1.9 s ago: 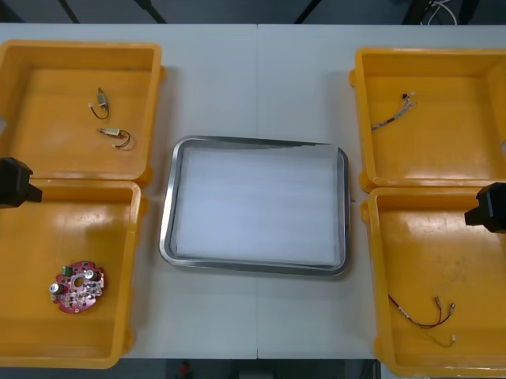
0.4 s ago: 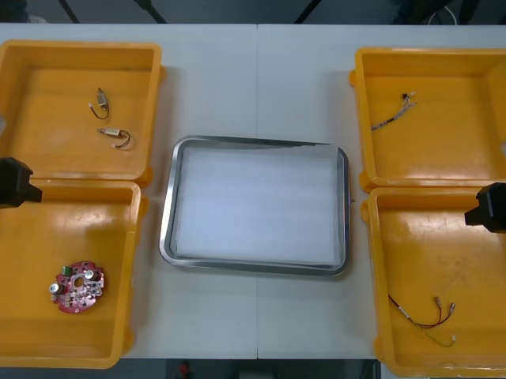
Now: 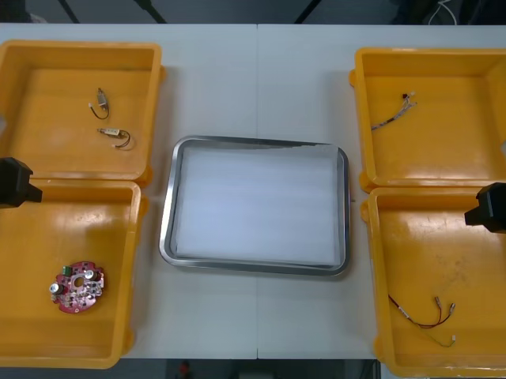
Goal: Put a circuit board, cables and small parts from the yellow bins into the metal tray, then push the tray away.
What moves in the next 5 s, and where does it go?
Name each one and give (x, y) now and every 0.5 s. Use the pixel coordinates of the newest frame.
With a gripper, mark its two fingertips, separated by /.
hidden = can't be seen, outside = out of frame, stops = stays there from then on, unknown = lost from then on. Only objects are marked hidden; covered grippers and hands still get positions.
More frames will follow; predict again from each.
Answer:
robot's left gripper: (39, 198)/(9, 200) (39, 198)/(9, 200) (39, 198)/(9, 200) (39, 198)/(9, 200) (39, 198)/(9, 200) (38, 198)/(8, 201) (41, 207)/(12, 210) (69, 235)/(43, 237) (81, 247)/(56, 247) (87, 254)/(62, 254) (88, 258)/(64, 257)
robot's right gripper: (466, 220)/(496, 223) (466, 220)/(495, 223) (466, 220)/(495, 223) (466, 220)/(495, 223) (462, 225)/(492, 227) (441, 227)/(466, 227) (435, 247)/(459, 244) (435, 269)/(457, 260) (402, 280)/(421, 269) (405, 291)/(424, 277) (407, 308)/(424, 292)

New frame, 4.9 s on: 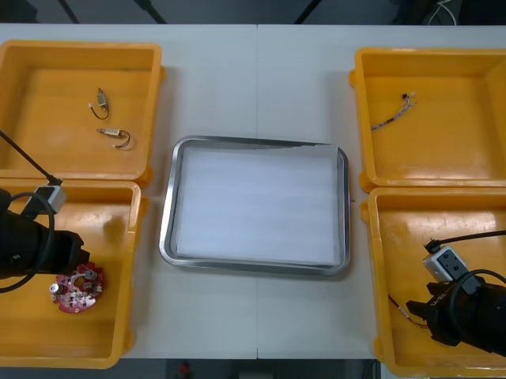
red round circuit board: (77, 287) (77, 287) (77, 287) (77, 287) (77, 287) (77, 287) (67, 278) (51, 263) (41, 227) (70, 198) (122, 193)
red, black and yellow cable: (421, 320) (421, 320) (421, 320) (421, 318) (421, 316) (421, 314) (424, 301) (428, 289) (443, 276) (452, 249) (449, 229)
robot's left gripper: (87, 258)/(63, 257) (94, 266)/(69, 264) (102, 268)/(78, 267) (105, 277)/(81, 275) (106, 275)/(82, 273) (101, 277)/(90, 276) (100, 276)/(92, 276) (71, 248)/(63, 248) (58, 215)/(49, 215) (79, 178)/(70, 179) (141, 176)/(132, 179)
robot's right gripper: (407, 305)/(424, 289) (404, 317)/(420, 301) (403, 327)/(420, 309) (398, 322)/(414, 305) (405, 311)/(407, 309) (406, 308)/(406, 307) (411, 293)/(412, 293) (427, 290)/(428, 290) (445, 279)/(446, 279) (464, 255)/(464, 255) (453, 229)/(454, 229)

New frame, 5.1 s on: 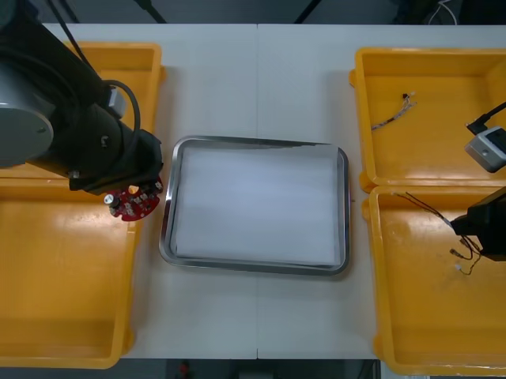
red round circuit board: (134, 195) (186, 216) (210, 220) (213, 223) (210, 227) stops
red, black and yellow cable: (448, 227) (466, 219) (467, 219) (468, 219) (468, 219) (466, 220) (465, 220) (399, 225) (341, 223) (298, 225) (285, 236)
robot's left gripper: (151, 178)/(142, 181) (203, 199)/(194, 201) (230, 207)/(221, 208) (228, 210)/(220, 212) (227, 216)/(218, 217) (237, 214)/(211, 218) (209, 190)/(180, 196) (131, 134)/(101, 148) (83, 117)/(53, 127) (71, 105)/(42, 110) (68, 93)/(41, 98)
robot's right gripper: (452, 228)/(453, 227) (470, 219)/(470, 219) (473, 218)/(473, 218) (473, 218)/(473, 218) (473, 218)/(473, 218) (473, 218)/(473, 218) (470, 221)/(471, 220) (410, 219)/(410, 218) (335, 220)/(335, 219) (292, 221)/(292, 221) (285, 235)/(285, 235)

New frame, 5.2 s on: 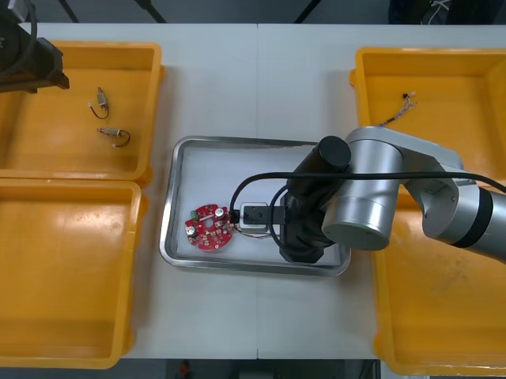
red, black and yellow cable: (283, 238) (285, 251) stops
small metal part with wire lead: (100, 103) (100, 103) (100, 103) (100, 103) (100, 103) (101, 103) (104, 103) (100, 100) (85, 88) (99, 88) (125, 93)
robot's left gripper: (67, 86)/(39, 90) (53, 66)/(25, 73) (74, 61)/(49, 67) (93, 68)/(70, 75) (114, 85)/(91, 91) (117, 100)/(96, 105) (113, 100)/(106, 102) (111, 102)/(104, 104) (96, 90)/(89, 91) (110, 91)/(103, 92) (135, 93)/(128, 97)
robot's right gripper: (284, 235)/(284, 235) (282, 244)/(282, 219) (290, 241)/(293, 214) (344, 194)/(361, 175) (395, 160)/(422, 155) (416, 148)/(445, 155) (423, 113)/(451, 125) (404, 95)/(426, 111) (397, 103)/(411, 122) (387, 110)/(399, 129) (386, 121)/(397, 140)

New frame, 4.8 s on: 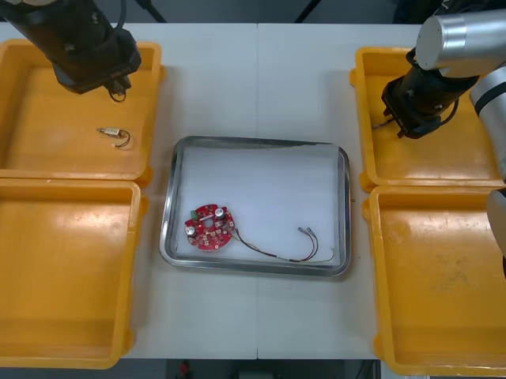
grey multi-wire cable: (395, 115) (395, 115) (395, 115) (395, 115) (395, 115) (395, 115) (397, 118) (418, 106) (427, 100) (423, 94) (397, 94)
small metal part with wire lead: (116, 85) (139, 103) (169, 131) (200, 159) (206, 176) (207, 177) stops
robot's left gripper: (126, 87)/(119, 91) (148, 102)/(141, 106) (185, 132)/(179, 137) (209, 158)/(203, 161) (208, 173)/(202, 176) (210, 172)/(204, 175) (215, 168)/(201, 176) (223, 164)/(200, 177) (175, 113)/(153, 134) (124, 88)/(116, 113) (95, 98)/(85, 120)
robot's right gripper: (386, 118)/(398, 137) (383, 124)/(394, 143) (375, 125)/(386, 143) (374, 125)/(385, 144) (373, 126)/(384, 144) (379, 121)/(389, 140) (384, 132)/(384, 133) (407, 120)/(408, 121) (430, 111)/(431, 111) (425, 107)/(425, 107) (405, 102)/(406, 102)

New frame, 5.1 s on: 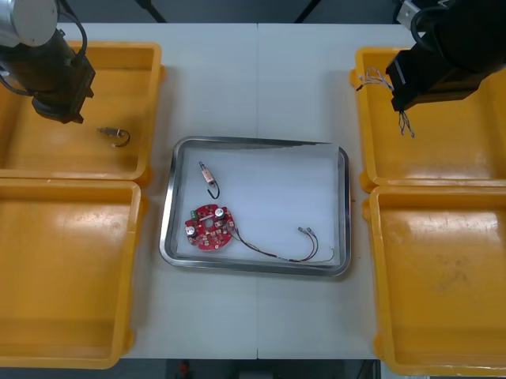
grey multi-wire cable: (391, 94) (349, 131) (311, 156) (295, 167) (285, 175) (282, 177) stops
small metal part with wire lead: (115, 136) (115, 136) (115, 136) (115, 136) (115, 136) (113, 138) (110, 143) (99, 139) (111, 131) (155, 134) (206, 158)
robot's left gripper: (91, 99)/(82, 121) (100, 100)/(91, 122) (115, 116)/(105, 136) (123, 125)/(113, 145) (126, 128)/(116, 147) (122, 134)/(119, 140) (118, 141)/(114, 146) (106, 141)/(99, 145) (120, 132)/(112, 136) (158, 132)/(152, 139) (211, 155)/(206, 161)
robot's right gripper: (395, 109)/(396, 109) (356, 144)/(356, 143) (321, 161)/(322, 160) (305, 173)/(305, 173) (290, 175)/(290, 174) (286, 187)/(289, 164) (292, 181)/(295, 158) (313, 169)/(324, 147) (370, 163)/(391, 148) (438, 185)/(467, 180) (466, 201)/(496, 201)

